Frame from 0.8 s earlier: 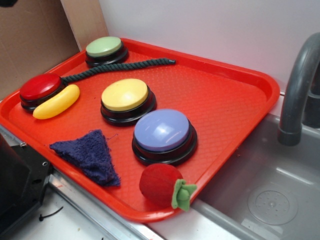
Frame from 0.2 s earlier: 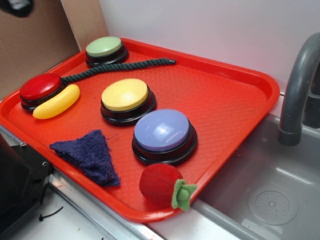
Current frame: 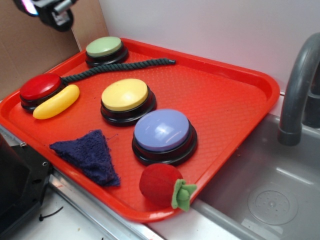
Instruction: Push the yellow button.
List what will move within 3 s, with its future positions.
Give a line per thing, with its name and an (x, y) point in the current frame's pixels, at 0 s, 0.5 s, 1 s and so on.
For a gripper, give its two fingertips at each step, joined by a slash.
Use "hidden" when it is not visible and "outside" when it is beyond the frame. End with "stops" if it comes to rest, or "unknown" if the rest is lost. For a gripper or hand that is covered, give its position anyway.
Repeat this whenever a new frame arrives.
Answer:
robot's right gripper: (43, 15)/(67, 25) (87, 51)/(108, 64) (110, 79)/(131, 95) (118, 82)/(139, 97) (112, 72)/(133, 87) (109, 54)/(132, 67) (102, 39)/(125, 50)

